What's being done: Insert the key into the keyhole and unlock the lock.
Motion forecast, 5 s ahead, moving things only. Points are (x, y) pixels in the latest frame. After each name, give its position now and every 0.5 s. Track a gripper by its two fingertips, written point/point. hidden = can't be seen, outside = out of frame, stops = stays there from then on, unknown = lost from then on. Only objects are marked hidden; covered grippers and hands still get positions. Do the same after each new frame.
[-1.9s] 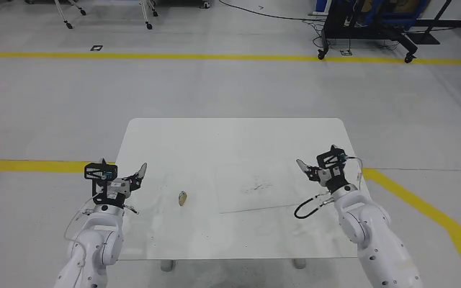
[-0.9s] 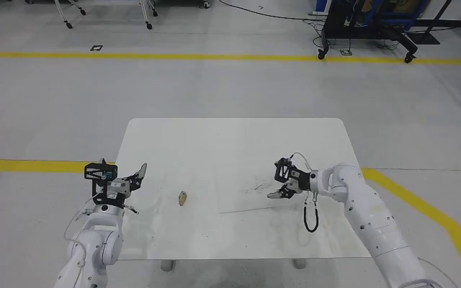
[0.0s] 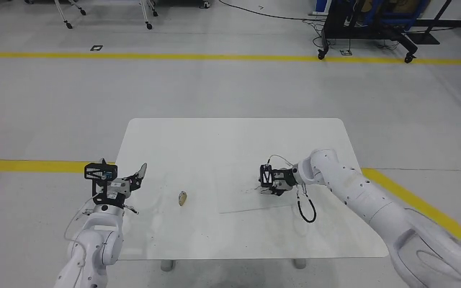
small silver key: (259, 186) (261, 186) (263, 185) (264, 185) (264, 185) (264, 185) (264, 185) (264, 184) (269, 179) (264, 168) (267, 165)
robot's left gripper: (105, 160)/(151, 166) (105, 160)/(151, 166) (105, 160)/(151, 166) (105, 160)/(151, 166) (169, 133)/(207, 159) (201, 137)/(231, 170) (226, 155)/(245, 189) (224, 161)/(240, 193) (218, 150)/(239, 181) (205, 144)/(238, 164) (202, 146)/(233, 161)
robot's right gripper: (262, 196)/(261, 182) (257, 190)/(257, 189) (261, 186)/(261, 185) (263, 186)/(263, 186) (263, 186)/(263, 186) (263, 186)/(263, 186) (263, 186)/(263, 186) (262, 185)/(262, 185) (270, 179)/(270, 179) (264, 169)/(264, 169) (267, 166)/(267, 166)

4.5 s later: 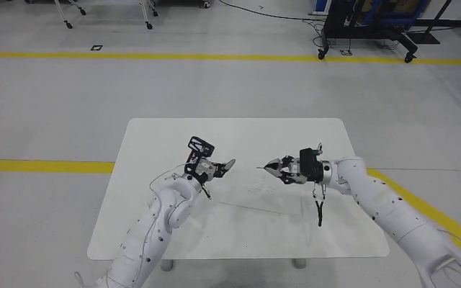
small silver key: (264, 168) (267, 165) (254, 168) (242, 172) (240, 167) (240, 164) (240, 164) (240, 162) (238, 160) (235, 156) (234, 154)
robot's left gripper: (205, 144)/(238, 164) (202, 146)/(233, 161) (216, 150)/(224, 158) (222, 151)/(226, 162) (235, 155)/(237, 162) (237, 160)/(238, 165) (238, 164)/(238, 164) (238, 161)/(238, 164) (237, 158)/(237, 158) (234, 155)/(234, 156) (229, 149)/(229, 149)
robot's right gripper: (264, 169)/(264, 169) (267, 166)/(267, 166) (251, 165)/(251, 165) (245, 172)/(245, 171) (238, 167)/(238, 167) (243, 163)/(243, 163) (242, 164)/(242, 164) (241, 162)/(241, 162) (240, 161)/(240, 161) (245, 161)/(243, 149) (247, 167)/(246, 149)

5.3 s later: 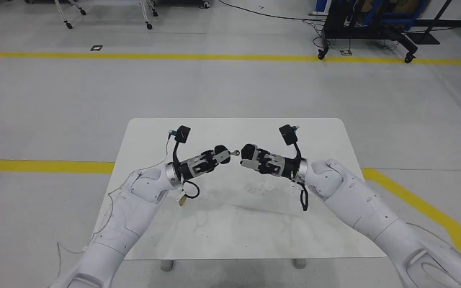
small silver key: (233, 153) (233, 156) (233, 158) (237, 156) (242, 153) (247, 151) stops
brass padlock: (182, 198) (182, 198) (182, 198) (182, 198) (182, 198) (182, 198) (182, 198) (183, 198) (183, 198) (184, 199) (185, 187)
robot's left gripper: (230, 153)/(230, 153) (230, 156)/(230, 156) (231, 158)/(231, 158) (220, 144)/(220, 155) (199, 139)/(204, 157) (177, 160)/(190, 189) (175, 188)/(192, 218) (178, 193)/(189, 209) (184, 195)/(188, 200) (185, 197)/(185, 197) (185, 181)/(186, 181)
robot's right gripper: (243, 164)/(243, 151) (237, 162)/(238, 154) (236, 158)/(236, 158) (241, 154)/(241, 154) (251, 152)/(251, 152) stops

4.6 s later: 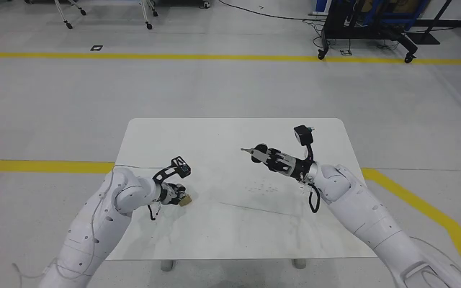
small silver key: (248, 150) (248, 150) (246, 141) (240, 139) (233, 138) (223, 142) (219, 149) (225, 153) (230, 156) stops
brass padlock: (184, 199) (185, 184) (200, 166) (207, 163) (213, 161) (216, 163) (214, 163) (216, 158) (218, 152) (220, 152) (221, 152)
robot's left gripper: (184, 196)/(184, 196) (185, 181)/(186, 181) (199, 163)/(200, 163) (206, 161)/(206, 161) (214, 160)/(214, 160) (220, 160)/(220, 160) (219, 158)/(219, 157) (223, 158)/(223, 158) (224, 148)/(224, 147) stops
robot's right gripper: (251, 152)/(251, 152) (251, 152)/(251, 152) (250, 143)/(250, 143) (248, 141)/(248, 140) (237, 138)/(237, 138) (225, 143)/(225, 143) (228, 140)/(228, 140) (224, 143)/(224, 143) (234, 158)/(234, 157) stops

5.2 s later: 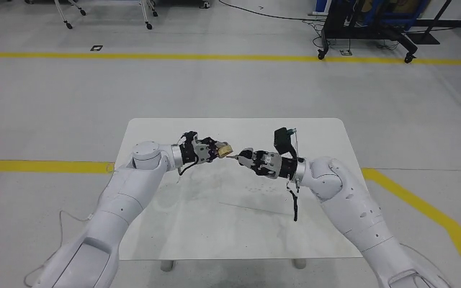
small silver key: (234, 157) (235, 158) (238, 158) (237, 162) (236, 166) (233, 168) (236, 167) (236, 166) (237, 163) (237, 160) (238, 158)
brass padlock: (223, 150) (219, 146) (222, 153) (224, 157) (225, 161) (225, 162) (226, 161) (225, 160) (225, 157) (226, 152) (228, 152)
robot's left gripper: (229, 145)/(229, 145) (222, 140)/(222, 139) (226, 151)/(226, 151) (228, 155)/(228, 155) (229, 158)/(229, 158) (230, 159)/(230, 159) (230, 158)/(230, 158) (230, 158)/(230, 158) (227, 153)/(227, 153) (229, 149)/(229, 149) (230, 149)/(230, 148)
robot's right gripper: (236, 159)/(236, 158) (237, 159)/(237, 159) (239, 162)/(239, 162) (235, 170)/(235, 170) (237, 168)/(237, 168) (233, 170)/(233, 170) (238, 168)/(238, 167) (237, 166)/(237, 165) (240, 162)/(240, 162) (247, 158)/(247, 158) (242, 158)/(242, 158)

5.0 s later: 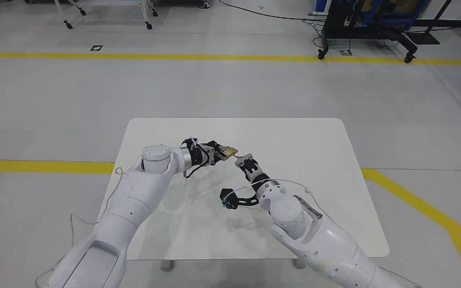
small silver key: (238, 158) (240, 155) (241, 153) (242, 152) (254, 152) (261, 153) (250, 155) (255, 156) (253, 160) (235, 174) (237, 167)
brass padlock: (228, 152) (230, 151) (231, 149) (232, 147) (235, 158) (237, 166) (235, 164) (227, 153) (228, 151) (231, 149) (232, 148)
robot's left gripper: (230, 149)/(230, 148) (232, 149)/(232, 149) (233, 149)/(233, 149) (231, 146)/(231, 145) (233, 149)/(233, 149) (238, 166)/(238, 166) (238, 161)/(238, 161) (232, 148)/(232, 147) (232, 148)/(232, 148) (235, 142)/(235, 142) (236, 144)/(236, 144)
robot's right gripper: (242, 158)/(242, 158) (242, 156)/(242, 156) (240, 155)/(240, 155) (241, 154)/(241, 153) (250, 166)/(250, 166) (261, 153)/(261, 152) (246, 158)/(246, 158) (256, 158)/(256, 158) (256, 158)/(256, 158) (235, 183)/(235, 182) (239, 168)/(239, 167)

